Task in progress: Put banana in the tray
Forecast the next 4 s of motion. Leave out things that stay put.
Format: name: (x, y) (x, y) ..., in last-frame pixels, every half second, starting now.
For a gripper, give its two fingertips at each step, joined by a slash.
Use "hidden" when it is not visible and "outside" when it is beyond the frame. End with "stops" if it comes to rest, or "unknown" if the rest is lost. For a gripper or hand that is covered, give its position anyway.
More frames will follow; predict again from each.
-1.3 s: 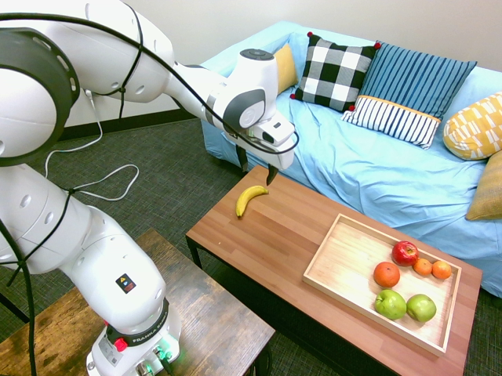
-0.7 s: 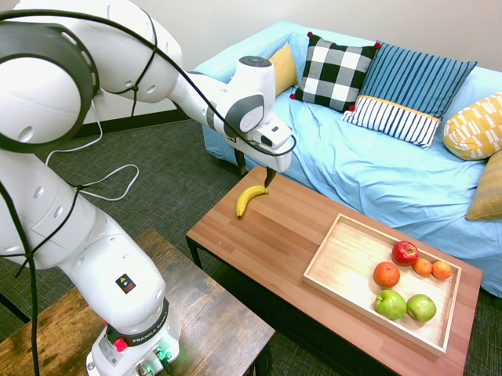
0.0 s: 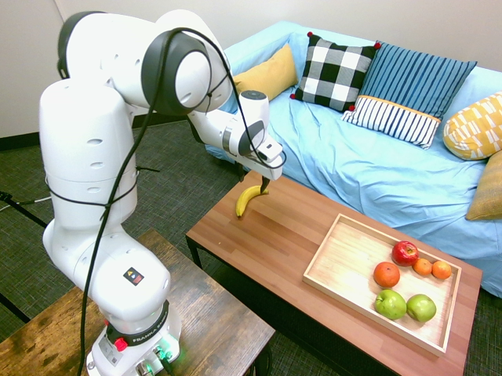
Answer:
yellow banana: (248, 197) (248, 197) (248, 197) (247, 197) (255, 193) (275, 194) (305, 207) (327, 225) (349, 243)
gripper: (262, 190)/(244, 180) (256, 198)/(240, 189) (256, 200)/(240, 190) (250, 201)/(239, 193) (250, 199)/(244, 196) (272, 191)/(266, 187) (313, 211)/(307, 206) (341, 228)/(335, 223) (354, 244)/(348, 238)

